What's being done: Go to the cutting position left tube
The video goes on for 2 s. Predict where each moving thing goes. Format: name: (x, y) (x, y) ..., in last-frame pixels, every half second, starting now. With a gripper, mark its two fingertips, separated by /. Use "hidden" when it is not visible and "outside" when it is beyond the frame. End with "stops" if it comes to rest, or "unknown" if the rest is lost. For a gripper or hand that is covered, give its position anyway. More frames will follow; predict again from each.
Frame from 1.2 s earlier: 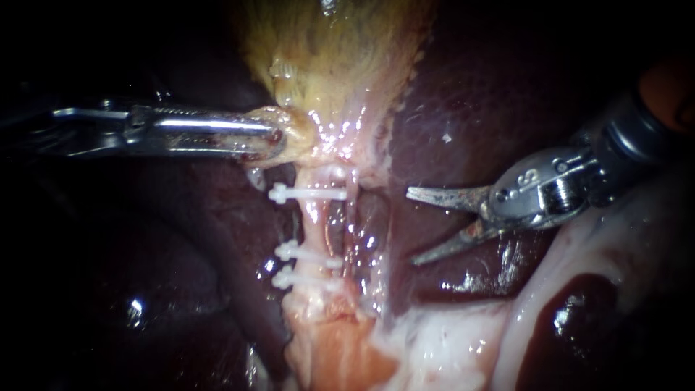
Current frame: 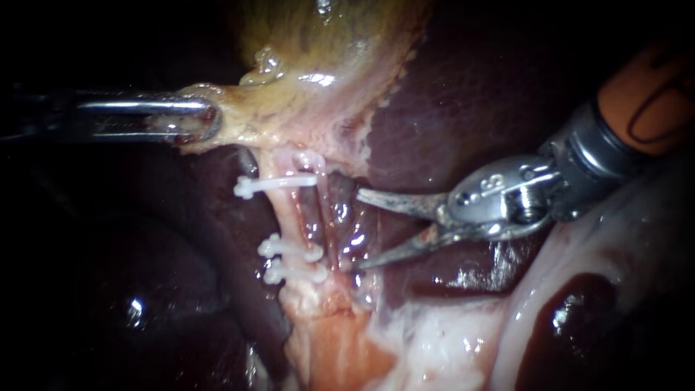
right gripper (curved scissors): (356, 194)/(352, 268) (309, 200)/(303, 265) (292, 197)/(285, 257) (264, 197)/(251, 245) (227, 207)/(219, 260)

